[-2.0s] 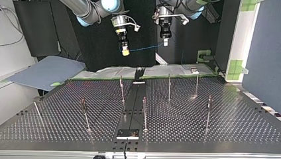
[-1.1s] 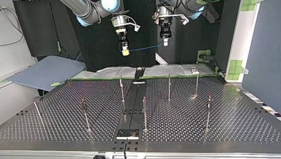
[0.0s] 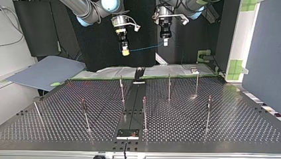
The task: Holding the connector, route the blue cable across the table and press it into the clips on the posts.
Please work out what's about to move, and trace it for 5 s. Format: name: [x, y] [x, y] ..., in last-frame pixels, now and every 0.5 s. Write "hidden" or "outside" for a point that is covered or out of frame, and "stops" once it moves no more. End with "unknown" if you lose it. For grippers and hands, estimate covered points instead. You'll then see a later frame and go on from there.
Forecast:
blue cable with connector: [162, 44] [162, 44] [162, 44] [162, 44] [162, 44] [162, 42] [162, 41] [163, 42] [164, 43] [165, 45] [168, 50]
robot's left gripper: [166, 45] [166, 45] [166, 45] [166, 45] [166, 45] [167, 43] [167, 43] [167, 42] [167, 40] [173, 43] [175, 51]
robot's right gripper: [126, 52] [126, 52] [126, 52] [126, 52] [126, 52] [128, 49] [128, 46] [128, 46] [126, 50] [129, 58] [136, 65]

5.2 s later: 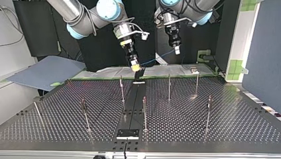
blue cable with connector: [170, 52] [176, 57] [183, 63] [189, 69] [194, 76] [198, 83] [201, 89] [205, 96] [205, 99] [205, 100] [205, 102]
robot's left gripper: [178, 53] [185, 59] [197, 64] [213, 73] [218, 83] [224, 89] [226, 95] [230, 103] [229, 108] [226, 114] [228, 116]
robot's right gripper: [137, 67] [143, 69] [151, 72] [157, 76] [161, 79] [165, 86] [168, 95] [172, 102] [174, 107] [171, 106] [170, 108]

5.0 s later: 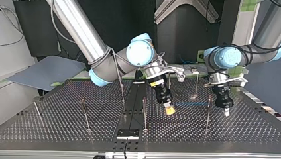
robot's left gripper: [228, 116] [229, 111] [224, 100] [223, 93] [217, 90] [209, 87] [203, 94] [200, 97] [197, 104] [195, 107] [195, 107]
robot's right gripper: [170, 108] [169, 107] [165, 104] [165, 103] [164, 103] [162, 104] [160, 104] stops

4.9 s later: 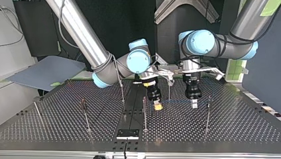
blue cable with connector: [201, 101] [200, 95] [199, 88] [198, 80] [198, 79] [197, 79] [198, 78] [198, 78] [198, 77] [196, 79] [195, 80]
robot's left gripper: [195, 107] [193, 101] [194, 92] [189, 81] [185, 80] [181, 80] [180, 79] [180, 77] [179, 77] [179, 81] [180, 87]
robot's right gripper: [158, 104] [157, 101] [154, 92] [152, 86] [152, 82] [152, 81] [151, 82] [153, 82] [149, 78] [148, 81] [146, 83]

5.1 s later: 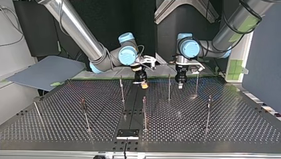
blue cable with connector: [195, 81] [194, 81] [193, 80] [192, 78] [191, 78] [191, 78] stops
robot's left gripper: [181, 88] [184, 89] [185, 82] [179, 75] [169, 73] [162, 75] [162, 79] [160, 86] stops
robot's right gripper: [145, 84] [142, 85] [139, 85] [138, 85] [137, 85] [137, 86] [137, 84] [138, 84] [139, 84] [139, 84] [137, 90]

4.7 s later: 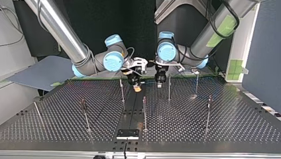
blue cable with connector: [190, 78] [188, 79] [187, 80] [185, 82] [183, 84] [180, 88] [178, 91] [176, 93] [174, 93] [173, 92] [172, 88]
robot's left gripper: [160, 87] [161, 87] [161, 90] [162, 93] [159, 97] [158, 104] [157, 107] [160, 115] [159, 110] [157, 100] [152, 87]
robot's right gripper: [138, 86] [137, 92] [135, 95] [132, 99] [128, 100] [125, 102] [122, 104] [117, 106] [114, 107] [109, 109] [106, 106]

